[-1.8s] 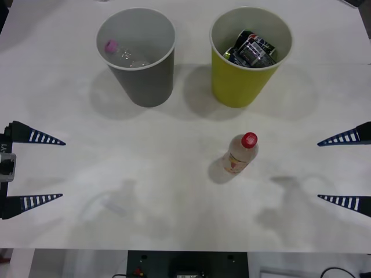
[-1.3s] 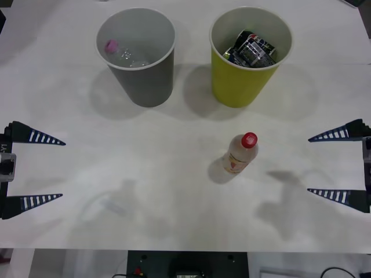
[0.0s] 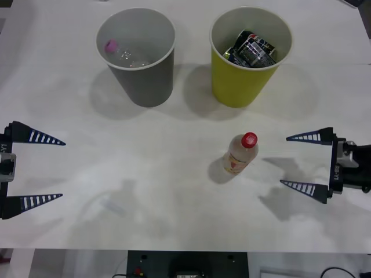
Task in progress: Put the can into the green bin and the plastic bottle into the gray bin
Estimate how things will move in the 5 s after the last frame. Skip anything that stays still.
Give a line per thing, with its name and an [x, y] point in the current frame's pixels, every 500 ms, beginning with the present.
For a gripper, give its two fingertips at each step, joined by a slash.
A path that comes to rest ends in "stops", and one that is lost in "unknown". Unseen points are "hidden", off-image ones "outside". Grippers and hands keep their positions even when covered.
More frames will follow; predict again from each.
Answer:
plastic bottle with red cap: [239, 153] [239, 153] [239, 153] [239, 153] [239, 154] [237, 155] [241, 152] [246, 145] [246, 137] [242, 126] [231, 100]
robot's right gripper: [282, 179]/[287, 141] [261, 176]/[269, 141] [242, 174]/[251, 142] [228, 172]/[237, 139] [223, 170]/[231, 142] [225, 160]/[227, 152] [229, 158]/[231, 150] [237, 155]/[239, 147] [238, 148]/[240, 140] [235, 139]/[239, 131] [222, 115]/[226, 108]

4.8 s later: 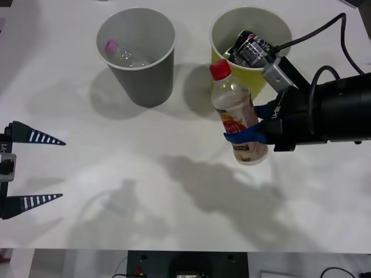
plastic bottle with red cap: [237, 115] [222, 77] [198, 37] [166, 8] [138, 1] [128, 2] [146, 38] stops
robot's right gripper: [227, 128]/[232, 120] [211, 91]/[216, 84] [190, 51]/[195, 44] [158, 18]/[165, 13] [129, 8]/[137, 3] [121, 8]/[130, 2] [109, 15]/outside [143, 23]/[168, 1] [180, 37]/[200, 11] [219, 79]/[232, 43] [256, 131]/[262, 85]

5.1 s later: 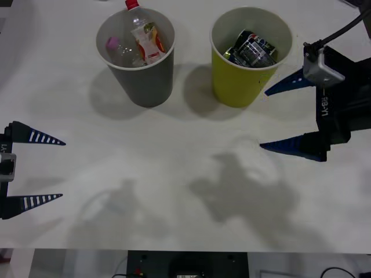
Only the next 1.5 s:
robot's right gripper: [265, 144]/[269, 96] [291, 174]/[290, 123] [304, 189]/[303, 139] [305, 190]/[305, 140]

